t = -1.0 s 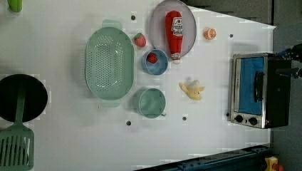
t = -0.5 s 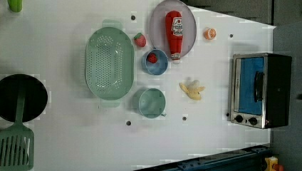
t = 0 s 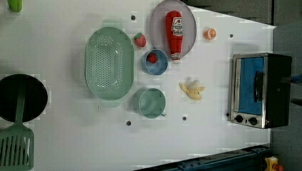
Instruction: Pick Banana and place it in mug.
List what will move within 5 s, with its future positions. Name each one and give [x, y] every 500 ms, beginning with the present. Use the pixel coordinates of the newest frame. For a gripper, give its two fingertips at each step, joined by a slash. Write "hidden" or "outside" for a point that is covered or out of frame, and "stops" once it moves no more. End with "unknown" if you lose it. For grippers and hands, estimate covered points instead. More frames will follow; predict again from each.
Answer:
peeled yellow toy banana: [193, 90] [193, 90] [193, 90] [192, 90] [192, 89] [191, 88] [193, 94] [234, 86] [247, 82] [200, 96] [169, 103]
black robot gripper: [282, 80]/[290, 100] [230, 92]/[243, 105] [201, 90]/[215, 99] [192, 82]/[205, 90] [189, 83]/[200, 90] [187, 84]/[196, 89] [188, 92]/[197, 96] [227, 83]/[239, 90] [239, 78]/[253, 87] [192, 91]/[205, 100] [162, 98]/[174, 107]

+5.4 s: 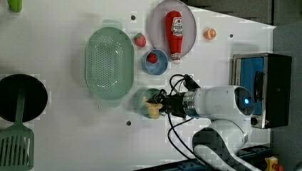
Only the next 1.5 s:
black robot gripper: [147, 101]/[159, 110] [153, 96]/[169, 110] [195, 85]/[210, 104] [241, 74]/[255, 96]

